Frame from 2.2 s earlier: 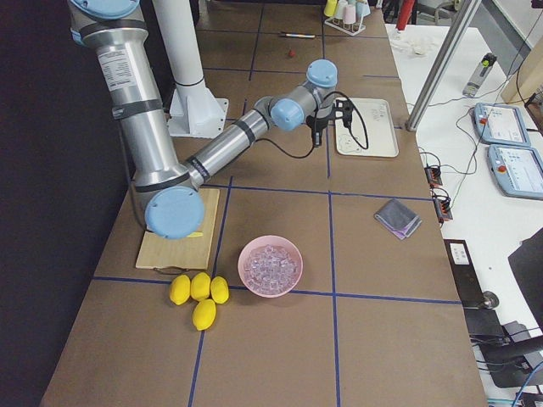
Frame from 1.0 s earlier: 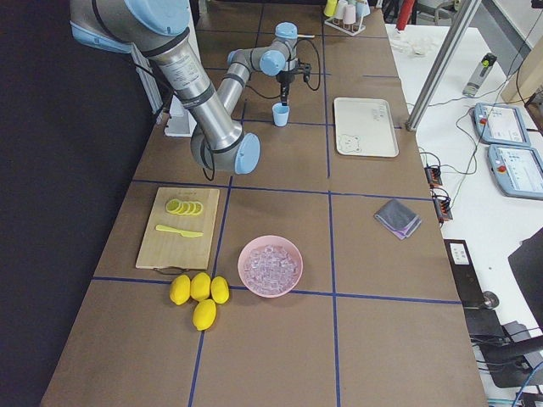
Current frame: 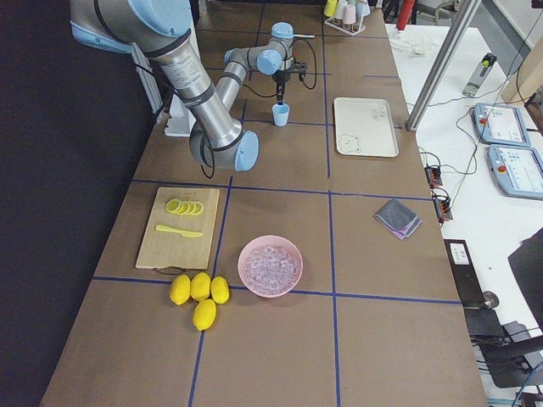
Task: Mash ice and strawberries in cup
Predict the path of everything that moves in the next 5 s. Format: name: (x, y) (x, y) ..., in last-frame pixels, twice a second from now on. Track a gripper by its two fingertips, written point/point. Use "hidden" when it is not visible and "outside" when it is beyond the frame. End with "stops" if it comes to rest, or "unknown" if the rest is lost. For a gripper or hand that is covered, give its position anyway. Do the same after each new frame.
robot's left gripper: outside outside outside outside (304, 16)/(304, 23) (296, 37)/(297, 44) (294, 44)/(295, 52) (294, 46)/(294, 54) (293, 48)/(293, 56) stops
robot's right gripper: (280, 101)/(280, 105) (281, 95)/(280, 107) (281, 91)/(280, 105) (288, 87)/(286, 101) (300, 107)/(302, 122) (307, 135)/(312, 154) (306, 153)/(312, 174) stops

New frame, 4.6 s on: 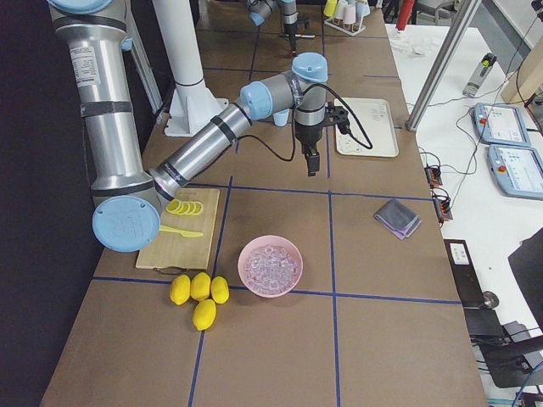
red strawberry: (291, 53) (291, 53) (291, 53) (291, 53) (291, 53) (291, 53) (291, 53) (293, 53) (292, 57) (282, 74) (279, 86)
robot's left gripper: (293, 50)/(293, 57) (293, 51)/(293, 57) (292, 51)/(293, 57) (292, 51)/(293, 57) (291, 52)/(292, 58) (291, 53)/(291, 58) (290, 54)/(291, 56) (289, 53)/(289, 55) (294, 55)/(295, 58) (281, 73)/(282, 76) (275, 85)/(276, 88)
robot's right gripper: (305, 154)/(312, 175) (305, 154)/(312, 175) (306, 154)/(312, 175) (306, 154)/(312, 175) (306, 154)/(312, 175) (306, 154)/(312, 175) (306, 154)/(312, 174) (307, 164)/(314, 186) (304, 199)/(312, 225) (293, 249)/(300, 279) (290, 261)/(295, 291)

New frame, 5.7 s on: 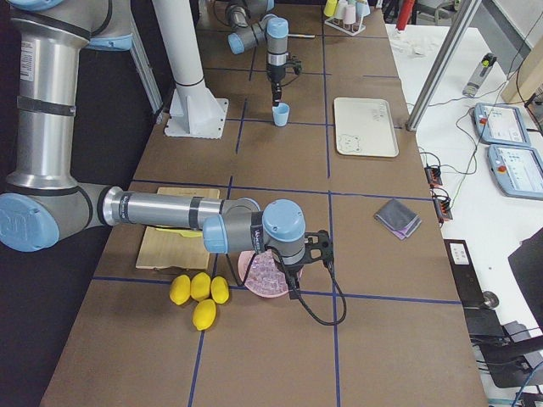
robot's left gripper: (275, 103)/(276, 106) (279, 104)/(280, 107) (280, 104)/(281, 107) (281, 97)/(284, 106) (290, 84)/(292, 93) (301, 57)/(300, 66) (301, 32)/(298, 41) (304, 20)/(303, 28) (305, 24)/(305, 32) stops

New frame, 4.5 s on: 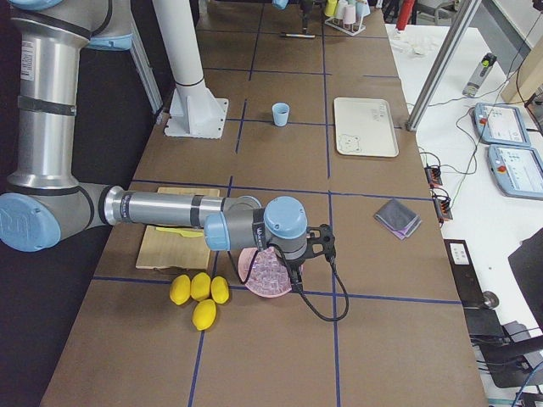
robot's left gripper: (303, 26)/(303, 34) (303, 26)/(303, 34) (304, 27)/(304, 35) (305, 29)/(305, 37) (306, 30)/(306, 38) (306, 31)/(306, 38) (307, 32)/(306, 39) (307, 34)/(306, 39) stops

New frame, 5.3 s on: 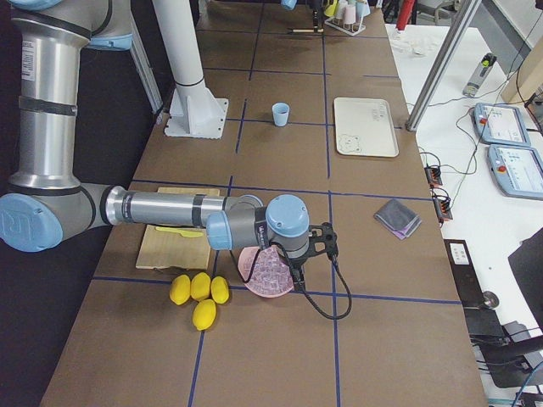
metal muddler with black tip: (305, 31) (316, 22) (324, 14) (327, 7) (320, 14) (316, 20) (309, 30) (302, 41) (294, 53) (293, 63) (292, 73)
robot's left gripper: (315, 31)/(314, 33) (327, 21)/(327, 22) (340, 9)/(339, 10) outside (333, 3)/(331, 2) (326, 4)/(323, 4) (320, 12)/(317, 13) (304, 24)/(301, 26) (301, 38)/(298, 40) (299, 50)/(296, 51) (300, 62)/(296, 64)
robot's right gripper: (294, 253)/(299, 283) (294, 253)/(299, 283) (296, 248)/(300, 279) (297, 245)/(302, 275) (298, 243)/(303, 273) (299, 242)/(304, 272) stops

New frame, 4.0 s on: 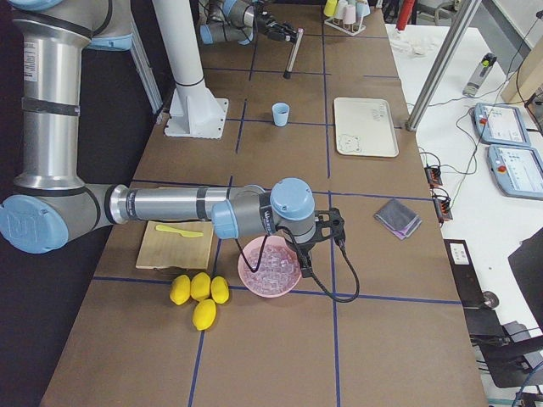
metal muddler with black tip: (294, 53) (293, 63) (292, 73) (291, 82) (289, 84) (287, 86) (287, 88) stops
robot's left gripper: (301, 39)/(298, 41) (299, 51)/(296, 53) (300, 63)/(296, 65) (297, 68)/(294, 70) (291, 73)/(288, 75) (292, 73)/(289, 75) (294, 73)/(291, 75) (295, 75)/(291, 77) (295, 78)/(291, 80) stops

